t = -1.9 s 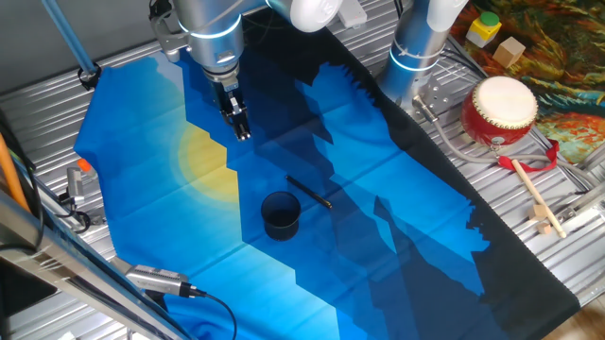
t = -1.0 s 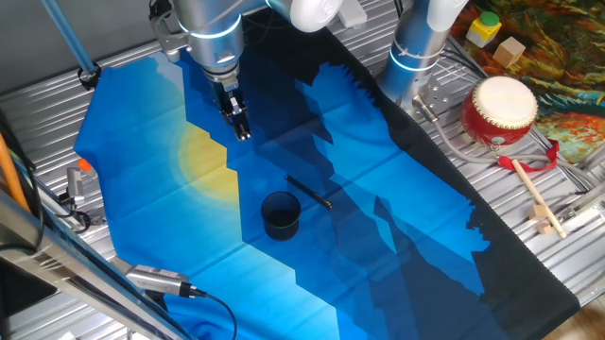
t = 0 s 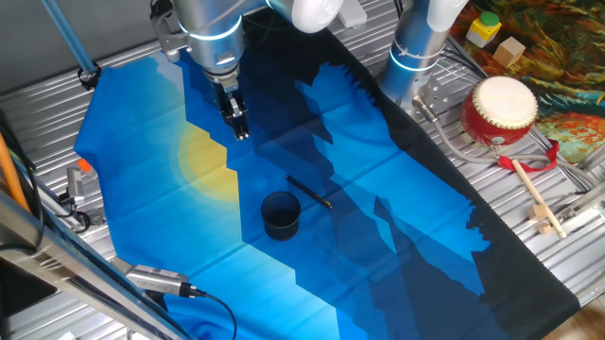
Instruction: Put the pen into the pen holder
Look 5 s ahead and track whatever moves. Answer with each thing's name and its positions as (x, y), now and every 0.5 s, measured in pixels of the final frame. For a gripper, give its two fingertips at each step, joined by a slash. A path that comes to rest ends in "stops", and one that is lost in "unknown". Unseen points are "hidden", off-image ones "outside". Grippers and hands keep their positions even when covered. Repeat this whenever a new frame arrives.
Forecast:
gripper: (242, 141)/(226, 111) (236, 137)/(232, 120) (235, 128)/(235, 128) (233, 129)/(233, 129) (216, 156)/(216, 156) stops

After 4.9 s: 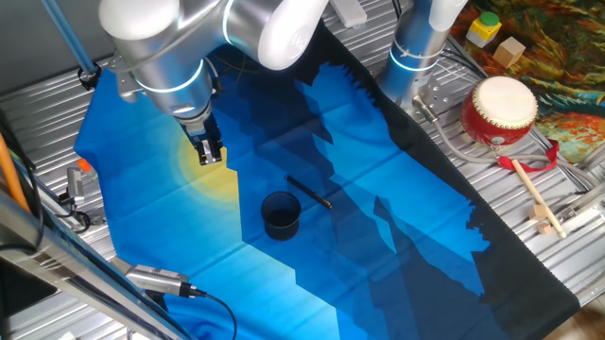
gripper: (217, 158)/(217, 158) (216, 158)/(216, 158) (217, 158)/(217, 158) (216, 158)/(216, 158) (223, 163)/(223, 163) (243, 159)/(243, 159) (260, 156)/(260, 156) (267, 165)/(267, 165) (268, 174)/(268, 174) (270, 181)/(270, 181) (274, 186)/(274, 186)

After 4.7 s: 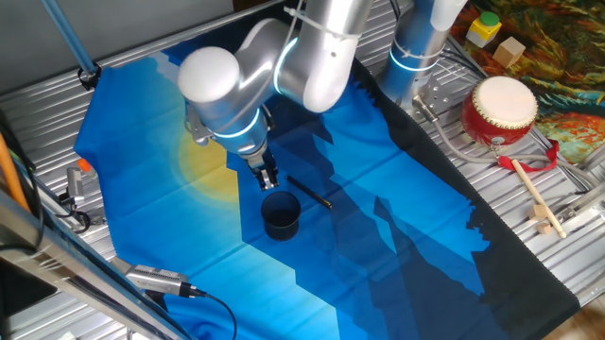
black pen: (309, 192) (309, 192) (309, 192) (309, 192) (309, 192) (309, 192) (310, 190) (312, 185) (310, 170) (301, 156) (287, 154)
gripper: (272, 183)/(272, 183) (275, 186)/(275, 186) (282, 190)/(279, 179) (288, 189)/(284, 176) (292, 188)/(288, 175) (293, 186)/(291, 179) (295, 190)/(291, 178) (295, 188)/(292, 179) (292, 184)/(291, 182) (280, 165)/(279, 163) (260, 161)/(258, 158)

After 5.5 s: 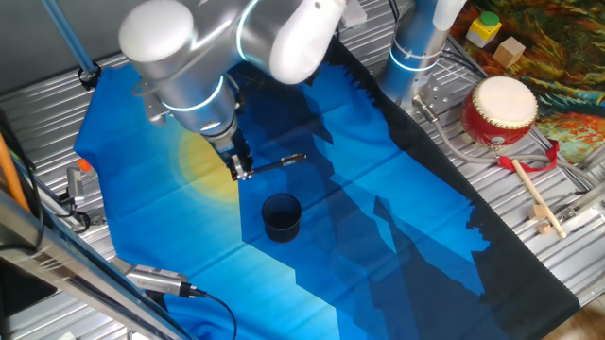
black pen: (274, 165) (280, 181) (291, 192) (293, 202) (294, 201) (282, 212) (276, 213) (271, 215) stops
black pen holder: (282, 217) (282, 217) (282, 217) (279, 216) (278, 215) (276, 214) (271, 215) (266, 215) stops
gripper: (249, 174)/(248, 171) (254, 189)/(253, 186) (264, 199)/(263, 196) (268, 210)/(267, 207) (270, 213)/(269, 210) (271, 216)/(269, 211) (266, 217)/(261, 198) (262, 206)/(254, 180) (249, 185)/(240, 164) (236, 161)/(236, 159) (236, 159)/(236, 159)

